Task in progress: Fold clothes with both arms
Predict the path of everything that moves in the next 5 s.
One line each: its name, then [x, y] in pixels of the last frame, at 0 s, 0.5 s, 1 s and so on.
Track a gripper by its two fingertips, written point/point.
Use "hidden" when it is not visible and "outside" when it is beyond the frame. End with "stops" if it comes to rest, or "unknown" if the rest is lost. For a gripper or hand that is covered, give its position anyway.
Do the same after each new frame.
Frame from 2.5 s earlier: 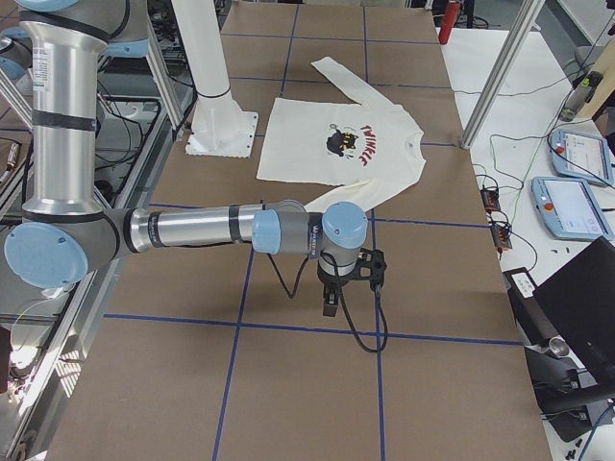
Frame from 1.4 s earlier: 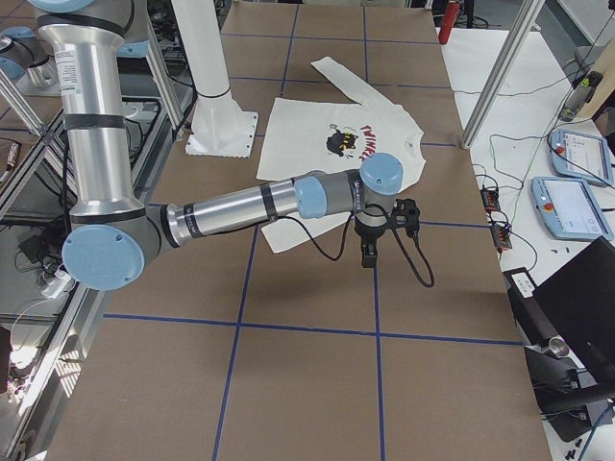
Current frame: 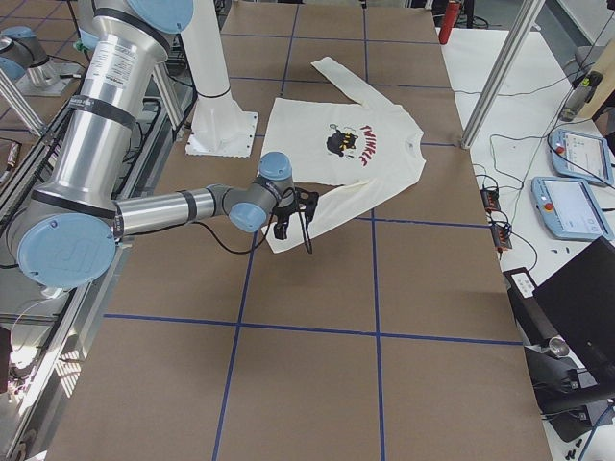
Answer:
robot's right gripper: [295, 213]/[288, 237] [281, 211]/[273, 233] [283, 220]/[275, 240] [280, 225]/[272, 246] [274, 228]/[267, 248] [274, 230]/[267, 250] [272, 236]/[268, 246] [272, 238]/[271, 239] [284, 217]/[283, 218] [327, 184]/[327, 184] [369, 154]/[369, 155]

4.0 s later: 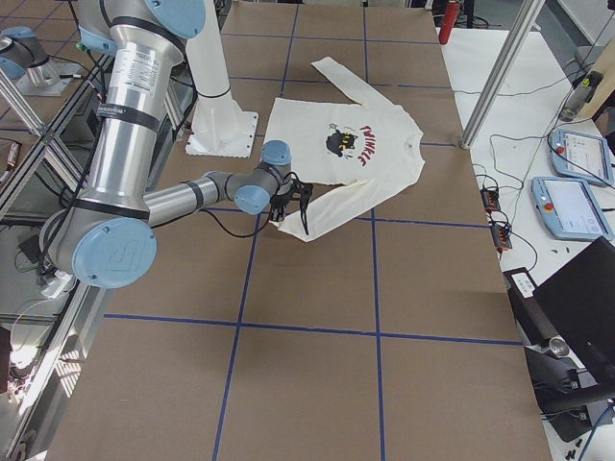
cream long-sleeve printed shirt: [344, 148] [345, 146] [346, 143] [345, 140] [344, 137] stops
robot's left gripper: outside/[365, 6] outside/[366, 6] outside/[366, 6] outside/[366, 6] outside/[366, 6] outside/[365, 6] outside/[365, 7] outside/[366, 7] [372, 1]/[367, 10] [366, 18]/[366, 26] [343, 45]/[349, 52]
robot's right gripper: [281, 220]/[281, 221] [322, 187]/[322, 187] [366, 156]/[366, 157] [396, 120]/[396, 120] [410, 96]/[410, 96] [399, 83]/[399, 83] [387, 81]/[387, 81] [385, 77]/[385, 86] [385, 67]/[383, 88] [387, 106]/[383, 126] [376, 149]/[376, 167]

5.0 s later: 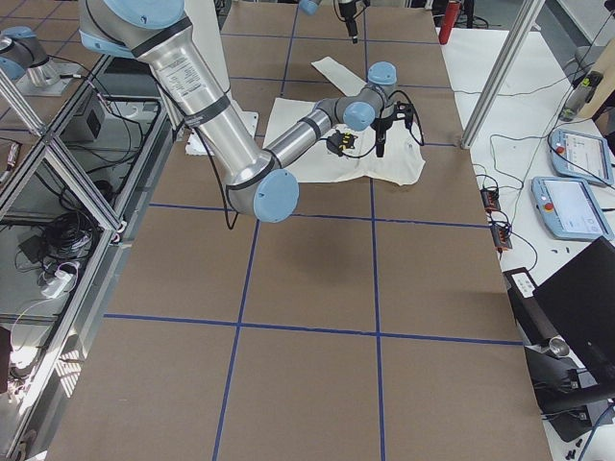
robot's left gripper: [341, 47]/[347, 54] [328, 50]/[335, 58] [322, 54]/[329, 63] [322, 55]/[328, 64] [322, 56]/[328, 64] [323, 58]/[327, 63] [324, 59]/[326, 62] [324, 60]/[325, 62] [325, 61]/[325, 61] [322, 62]/[322, 62] [339, 65]/[339, 65]
robot's right gripper: [374, 151]/[376, 170] [364, 167]/[366, 188] stops

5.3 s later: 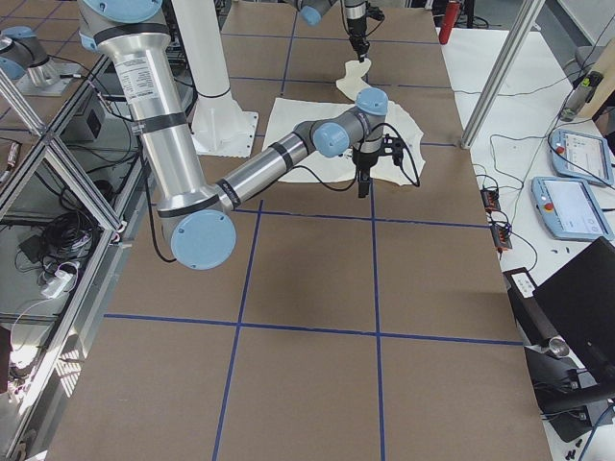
robot's left gripper: [363, 62]/[363, 62] [397, 73]/[398, 74] [406, 94]/[406, 94] [400, 113]/[400, 113] [392, 133]/[394, 133] [383, 132]/[394, 135] [368, 110]/[376, 115] [347, 75]/[349, 82] [341, 65]/[342, 72] stops
robot's right gripper: [360, 176]/[361, 198] [351, 189]/[352, 212] [351, 193]/[351, 215] [352, 194]/[352, 216] [352, 195]/[352, 217] [353, 194]/[353, 216] [349, 184]/[347, 205] [316, 170]/[310, 189] [282, 166]/[275, 183] [271, 167]/[265, 183] [269, 173]/[264, 183]

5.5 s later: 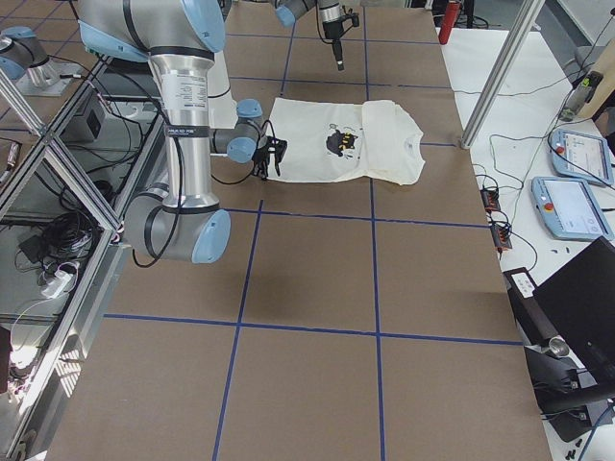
robot's left gripper: [341, 64]/[341, 70] [335, 67]/[338, 74] [303, 87]/[308, 94] [278, 95]/[284, 104] [275, 95]/[280, 104] [274, 93]/[279, 102] [274, 94]/[279, 103] [275, 95]/[279, 104] [276, 98]/[278, 103] stops
robot's right gripper: [266, 177]/[264, 179] [265, 171]/[265, 172] [265, 164]/[265, 165] stops

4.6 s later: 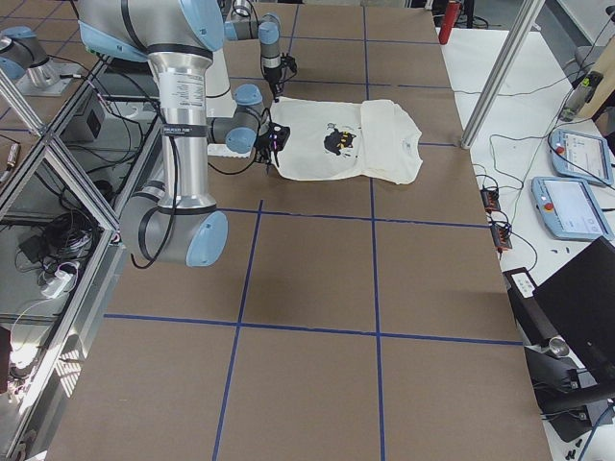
cream long-sleeve printed shirt: [341, 139] [337, 137] [332, 135] [319, 135] [316, 135] [324, 137] [332, 137] [337, 138] [340, 138] stops
robot's left gripper: [276, 101]/[277, 102] [276, 96]/[276, 96] [268, 84]/[268, 85] [246, 76]/[246, 77] [247, 74]/[247, 75] [282, 74]/[282, 74] [311, 75]/[312, 75] [337, 74]/[338, 75] [354, 89]/[354, 89] [358, 95]/[359, 95] [359, 96]/[360, 96]
robot's right gripper: [269, 163]/[269, 164] [268, 160]/[267, 161] [252, 151]/[252, 151] [234, 142]/[233, 143] [245, 145]/[245, 146] [281, 154]/[281, 154] [320, 160]/[320, 160] [346, 156]/[346, 157] [369, 160]/[369, 160] [374, 164]/[374, 164] [374, 166]/[374, 166]

